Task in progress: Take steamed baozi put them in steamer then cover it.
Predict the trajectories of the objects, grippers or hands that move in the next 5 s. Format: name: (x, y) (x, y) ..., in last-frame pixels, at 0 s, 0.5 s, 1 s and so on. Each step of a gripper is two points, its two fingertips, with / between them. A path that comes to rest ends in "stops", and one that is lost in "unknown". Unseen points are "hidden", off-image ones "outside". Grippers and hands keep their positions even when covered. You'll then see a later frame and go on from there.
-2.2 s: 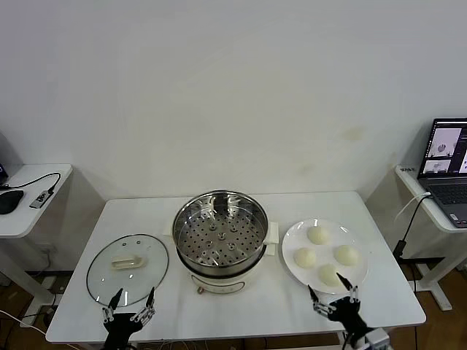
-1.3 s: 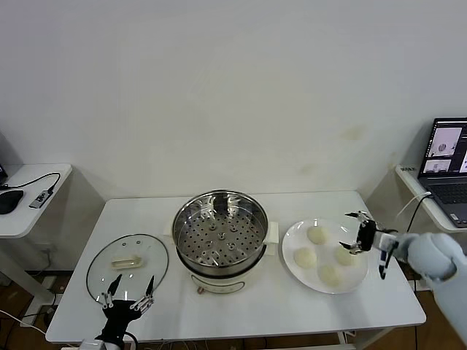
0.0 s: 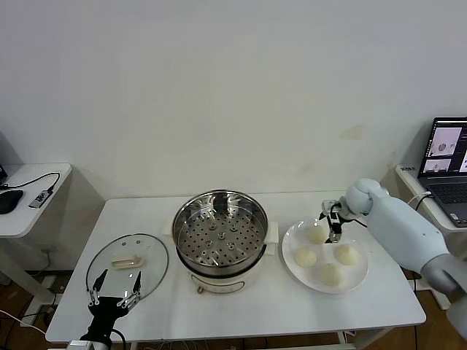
white steamed baozi: (318, 235) (318, 235) (317, 234) (319, 222) (290, 188) (246, 195) (224, 207) (221, 211) stops
robot's left gripper: (105, 270)/(139, 272) (103, 270)/(137, 272) (101, 270)/(135, 272) (102, 270)/(136, 273) (104, 271)/(137, 273) (102, 272)/(135, 273) (98, 269)/(132, 270) (97, 269)/(131, 270) (96, 267)/(129, 268) (96, 264)/(130, 266) (96, 262)/(130, 265)
robot's right gripper: (319, 223)/(324, 245) (317, 227)/(321, 247) (318, 228)/(322, 244) (315, 206)/(319, 222) (276, 174)/(283, 192) (223, 194)/(237, 210) (213, 207)/(231, 216) (208, 209)/(229, 217) (213, 196)/(237, 209) (260, 182)/(276, 206) (310, 211)/(320, 238)

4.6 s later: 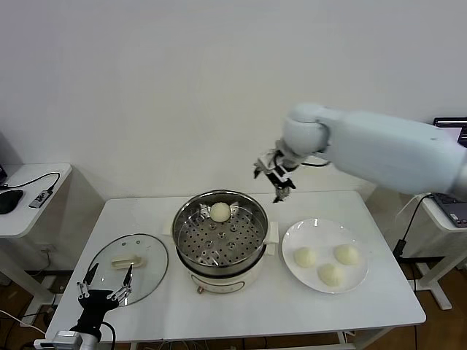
white steamed baozi: (305, 257) (305, 257) (305, 257) (305, 257) (305, 257) (305, 257) (309, 248) (299, 221) (260, 202) (209, 215) (196, 229)
robot's left gripper: (97, 263)/(130, 265) (95, 263)/(129, 265) (91, 266)/(125, 268) (87, 266)/(122, 268) (86, 267)/(121, 268) (86, 267)/(120, 268) (85, 266)/(120, 267) (88, 263)/(122, 265) (87, 260)/(121, 262) stops
robot's right gripper: (271, 186)/(286, 212) (313, 217)/(324, 245) (316, 238)/(325, 265) (307, 245)/(315, 270) (303, 249)/(311, 273) (303, 251)/(310, 271) (307, 246)/(313, 263) (301, 207)/(306, 225) (247, 192)/(250, 212) (208, 211)/(210, 231) (196, 223)/(197, 243)

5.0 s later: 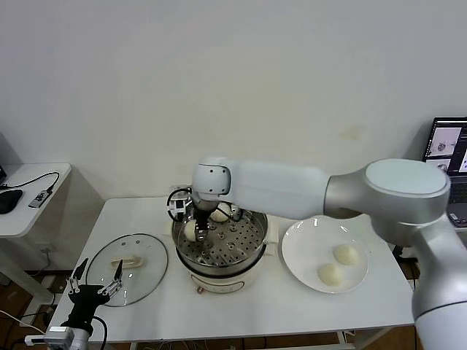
white steamed baozi: (331, 275) (331, 275) (331, 275) (331, 275) (331, 275) (331, 275) (331, 275) (331, 274) (333, 261) (322, 224) (295, 217)
robot's right gripper: (196, 224)/(197, 243) (202, 215)/(204, 241) (242, 198)/(250, 225) (302, 214)/(312, 242) (332, 247)/(343, 275) (338, 263)/(348, 291) (332, 264)/(340, 290) (330, 267)/(336, 287) (333, 256)/(338, 275) (322, 213)/(325, 232) (271, 188)/(279, 207)

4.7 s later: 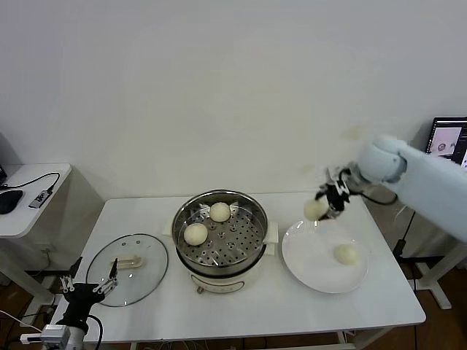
white steamed baozi: (316, 209) (285, 221) (253, 234) (222, 246) stops
robot's left gripper: (80, 257)/(115, 259) (75, 257)/(111, 258) (72, 255)/(108, 256) (71, 256)/(107, 256) (71, 256)/(107, 256) (67, 251)/(104, 252) (73, 251)/(109, 253) stops
robot's right gripper: (309, 199)/(314, 218) (252, 194)/(261, 213) (220, 225)/(236, 240) (214, 243)/(233, 253) (211, 240)/(238, 253) (239, 209)/(259, 232) (299, 205)/(310, 231) (335, 228)/(343, 254) (346, 240)/(353, 265) (344, 242)/(351, 266) (345, 247)/(349, 265)

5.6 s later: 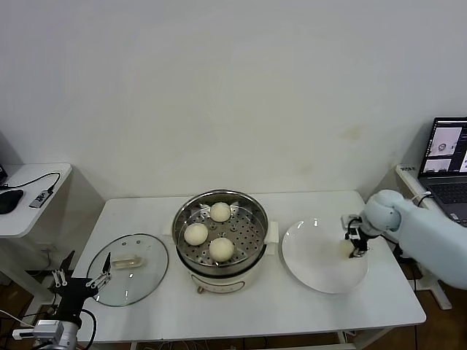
white steamed baozi: (348, 248) (326, 211) (279, 191) (247, 210) (240, 223) stops
robot's left gripper: (72, 251)/(108, 252) (73, 249)/(110, 251) (73, 248)/(109, 249) (68, 248)/(106, 249) (69, 247)/(106, 249) (69, 248)/(106, 249) (70, 248)/(106, 249) (75, 250)/(112, 252) (75, 253)/(112, 256) (81, 259)/(106, 275) (102, 253)/(114, 272)
robot's right gripper: (347, 241)/(351, 258) (323, 203)/(326, 220) (277, 187)/(280, 202) (243, 208)/(247, 224) (241, 220)/(244, 235) (240, 213)/(244, 235) (238, 197)/(237, 225) (251, 175)/(236, 200) (297, 178)/(272, 196) (373, 218)/(341, 223) (410, 246)/(375, 246)

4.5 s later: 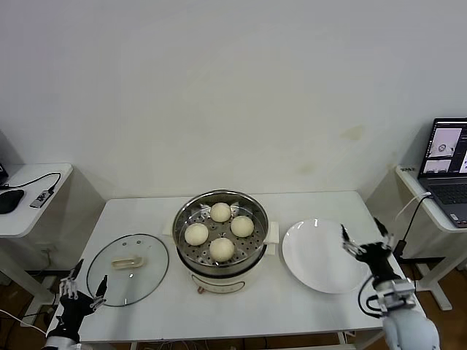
glass lid with cream handle: (128, 270) (128, 270) (128, 270) (128, 269) (129, 267) (125, 265) (110, 257) (99, 241) (130, 225) (178, 221) (205, 220)
robot's left gripper: (81, 259)/(106, 275) (102, 253)/(114, 272) (111, 242)/(118, 261) (117, 236)/(124, 254) (122, 239)/(125, 250) (123, 244)/(124, 246) (108, 234)/(109, 236) (85, 213)/(87, 215) (123, 195)/(124, 197) (173, 191)/(173, 193) (202, 188)/(203, 190)
robot's right gripper: (373, 218)/(341, 223) (410, 246)/(375, 246) (419, 259)/(384, 257) (412, 267)/(377, 266) (402, 271)/(369, 271) (396, 275)/(363, 275) (388, 274)/(356, 276) (380, 273)/(348, 276) (373, 274)/(341, 277) (367, 275)/(336, 279) (366, 276)/(335, 280)

